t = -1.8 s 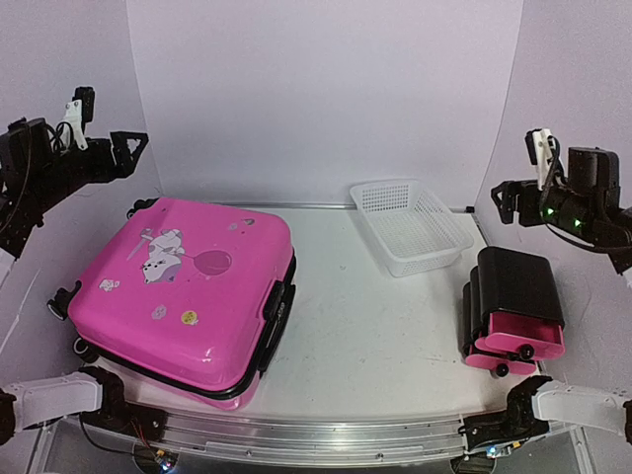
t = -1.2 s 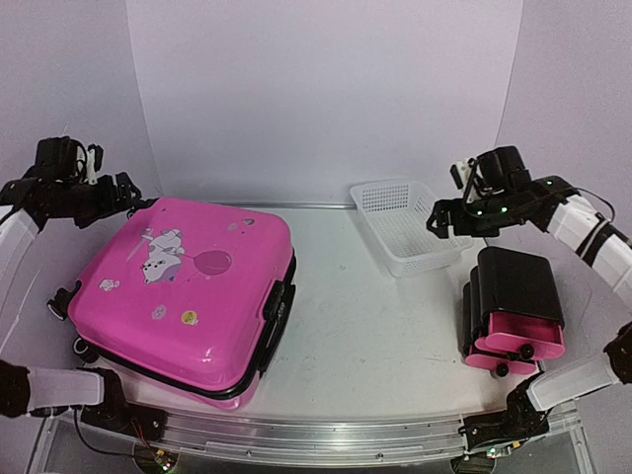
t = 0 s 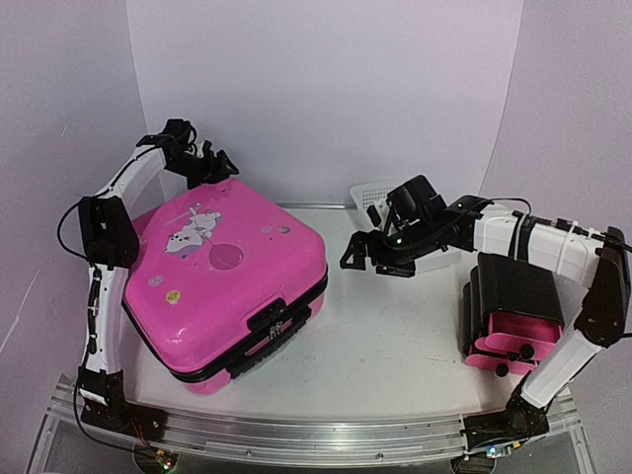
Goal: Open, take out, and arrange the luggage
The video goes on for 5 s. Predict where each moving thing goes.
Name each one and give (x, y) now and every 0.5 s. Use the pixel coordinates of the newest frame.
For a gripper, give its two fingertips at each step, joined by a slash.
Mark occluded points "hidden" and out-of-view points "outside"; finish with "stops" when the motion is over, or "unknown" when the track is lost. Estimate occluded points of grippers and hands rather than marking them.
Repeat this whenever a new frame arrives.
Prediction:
pink hard-shell suitcase: (221, 282) (227, 284) (229, 284) (229, 283) (230, 281) (220, 277) (216, 276) (217, 275) (224, 272) (231, 267) (233, 257)
robot's left gripper: (220, 189)/(240, 172) (258, 187)/(279, 173) (153, 193)/(188, 185) (114, 274)/(151, 259) (132, 260)/(167, 246) (172, 200)/(204, 193) (144, 221)/(181, 215) (123, 271)/(146, 245) (151, 246)/(167, 221) (143, 258)/(163, 236) (150, 239)/(169, 219)
robot's right gripper: (341, 266)/(376, 271) (332, 304)/(365, 297) (330, 303)/(361, 296) (319, 251)/(350, 254) (295, 254)/(328, 261) (272, 257)/(306, 263) (290, 264)/(324, 263) (291, 268)/(323, 268) (293, 273)/(326, 273) (292, 268)/(321, 276) (293, 220)/(316, 235)

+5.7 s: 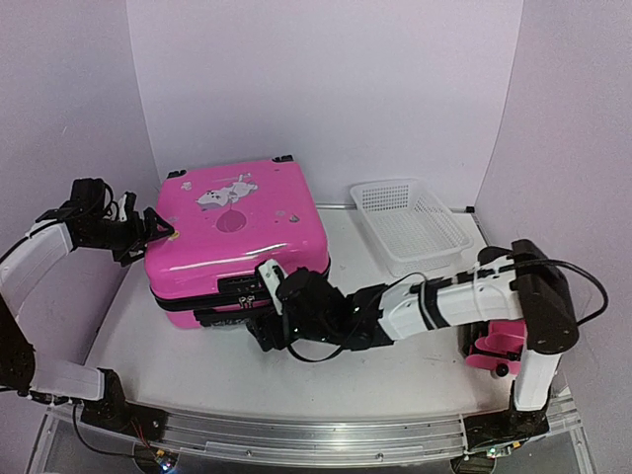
robot's left gripper: (151, 250)/(173, 230) (147, 252)/(170, 234) (147, 253)/(170, 236) (147, 254)/(171, 237) (148, 256)/(171, 240) (140, 261)/(165, 245) (145, 269)/(162, 250) (215, 337)/(237, 322) (227, 328)/(240, 307) (211, 310)/(225, 291) (206, 259)/(231, 253)
robot's right gripper: (251, 325)/(280, 308) (247, 308)/(265, 299) (250, 300)/(259, 297) (244, 300)/(259, 296) (253, 296)/(255, 295) (275, 294)/(277, 293) (273, 295)/(275, 294) (272, 294)/(274, 293) (266, 295)/(268, 294) (303, 284)/(303, 284) (292, 303)/(308, 296)

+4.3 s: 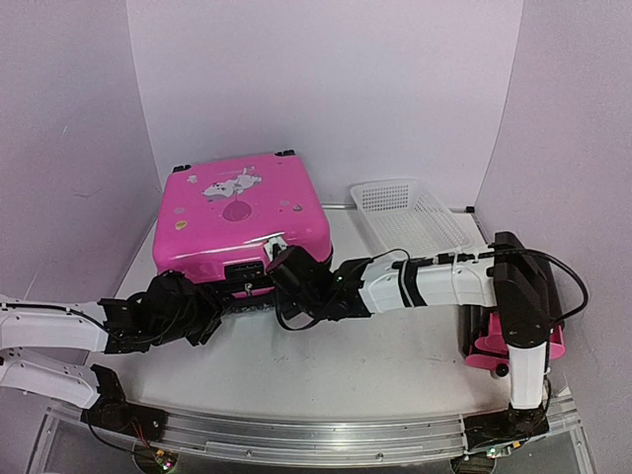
robot's left gripper: (219, 318)/(232, 297) (200, 280)/(220, 269) (220, 237)/(254, 241) (212, 230)/(245, 233) (206, 229)/(239, 235) (212, 227)/(244, 233) (192, 230)/(225, 235) (176, 229)/(208, 231) (173, 229)/(205, 231) (171, 230)/(203, 232) (258, 209)/(288, 222)
robot's right gripper: (288, 286)/(290, 285) (305, 297)/(315, 291) (280, 292)/(302, 283) (272, 292)/(292, 284) (276, 283)/(284, 280) (277, 282)/(279, 281) (292, 284)/(292, 284) (323, 275)/(323, 275) (337, 270)/(337, 270) (339, 271)/(339, 271) (310, 284)/(310, 284)

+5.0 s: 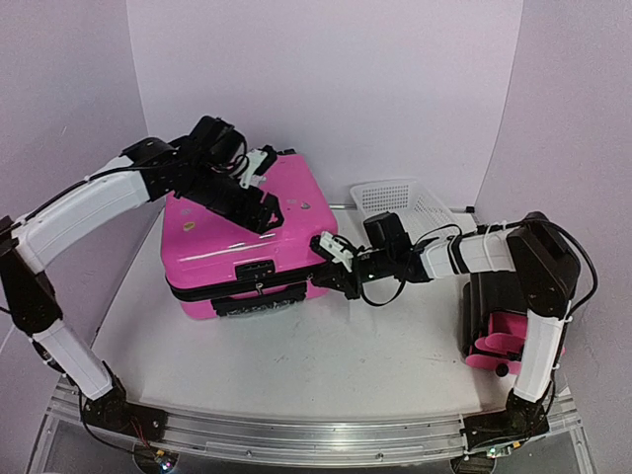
robot's left gripper: (252, 210)/(282, 223) (337, 186)/(356, 198) (347, 210)/(360, 219) (333, 205)/(346, 214) (332, 205)/(344, 217) (323, 207)/(335, 218) (317, 207)/(328, 217) (270, 207)/(296, 223) (254, 290)/(281, 293) (260, 285)/(281, 284) (259, 280)/(290, 280)
robot's right gripper: (312, 284)/(312, 284) (305, 286)/(305, 286) (313, 286)/(313, 286) (341, 272)/(341, 272) (349, 262)/(349, 262) (347, 243)/(347, 243) (334, 235)/(334, 235) (355, 227)/(380, 220) (335, 258)/(363, 260) (347, 271)/(376, 273) (328, 265)/(353, 278)

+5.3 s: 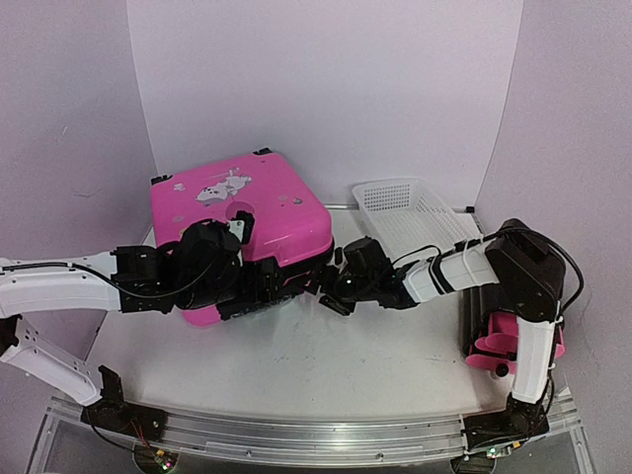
robot's left gripper: (251, 275)/(285, 277) (248, 290)/(278, 288) (251, 295)/(278, 292) (260, 286)/(278, 282) (260, 284)/(268, 283) (259, 284)/(262, 283) (245, 290)/(254, 290) (263, 296)/(286, 293) (256, 291)/(275, 288) (255, 293)/(265, 292) (259, 292)/(261, 292)
robot's right gripper: (300, 285)/(321, 300) (321, 267)/(343, 282) (334, 263)/(358, 275) (352, 258)/(376, 269) (353, 259)/(378, 269) (340, 267)/(364, 278) (305, 272)/(325, 284) (319, 270)/(340, 282) (327, 266)/(347, 278) (329, 268)/(350, 279) (320, 272)/(340, 284)

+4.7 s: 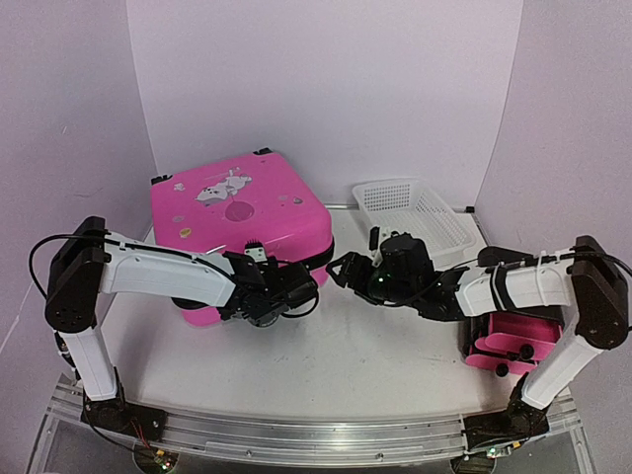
robot's left gripper: (257, 293)/(262, 292) (255, 293)/(255, 293) (252, 295)/(252, 295) (252, 295)/(252, 295) (250, 296)/(250, 296) (231, 304)/(231, 304) (187, 317)/(192, 317) (187, 307)/(217, 309) (232, 312)/(255, 312) (248, 317)/(269, 316) (232, 316)/(255, 311)
robot's right gripper: (328, 269)/(349, 281) (311, 273)/(328, 285) (290, 288)/(304, 300) (273, 288)/(285, 302) (275, 289)/(278, 295) (277, 290)/(280, 296) (289, 285)/(291, 290) (302, 275)/(305, 280) (314, 265)/(317, 270) stops

